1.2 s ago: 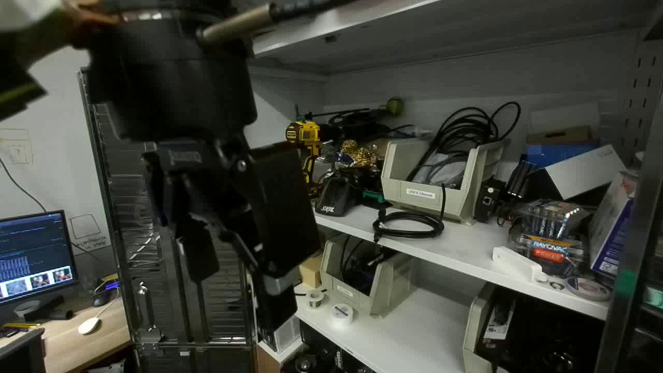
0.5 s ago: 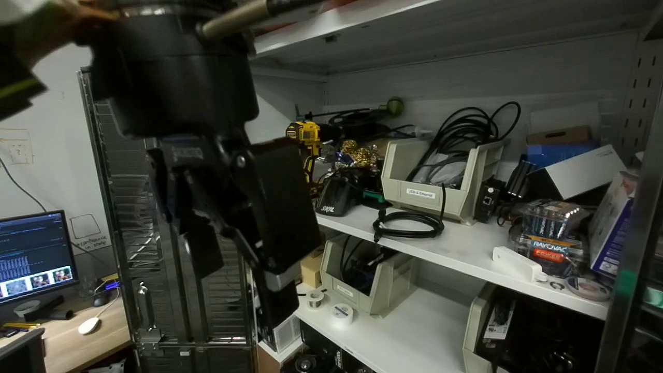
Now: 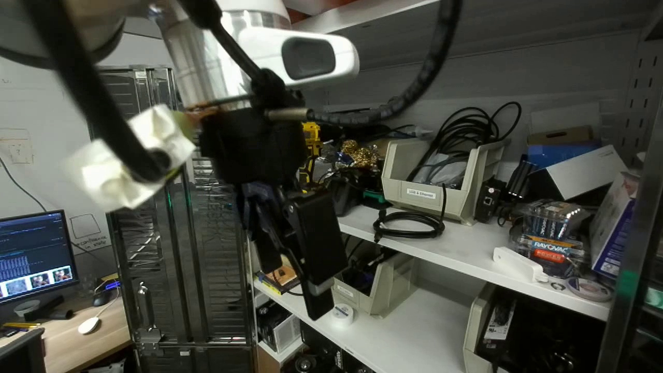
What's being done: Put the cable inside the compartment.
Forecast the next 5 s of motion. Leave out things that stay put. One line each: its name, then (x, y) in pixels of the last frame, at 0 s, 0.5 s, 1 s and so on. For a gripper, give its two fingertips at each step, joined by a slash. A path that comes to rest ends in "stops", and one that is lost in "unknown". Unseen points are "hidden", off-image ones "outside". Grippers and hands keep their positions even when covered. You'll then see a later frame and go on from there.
coiled black cable: (408, 225) (408, 225) (408, 225) (408, 225) (408, 225) (408, 225) (406, 224) (402, 221) (410, 191) (425, 158) (440, 150)
gripper: (321, 310)/(274, 271) (379, 275)/(342, 239) (408, 245)/(381, 216) (425, 227)/(402, 204) (431, 232)/(410, 210) (424, 249)/(405, 226) (411, 240)/(403, 229) (410, 223)/(408, 220) (417, 217)/(415, 213) (431, 147)/(428, 144) (452, 157)/(449, 154)

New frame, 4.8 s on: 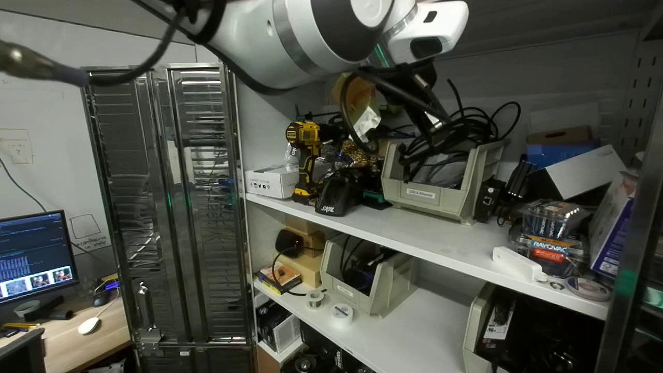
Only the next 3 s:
coiled black cable: (434, 150) (448, 150) (444, 159) (442, 164) stops
gripper: (441, 151)/(438, 148) (462, 148)/(460, 145) (452, 153)/(451, 149) (446, 161)/(440, 149) (445, 168)/(426, 144) (388, 191)/(366, 165) (349, 215)/(319, 186)

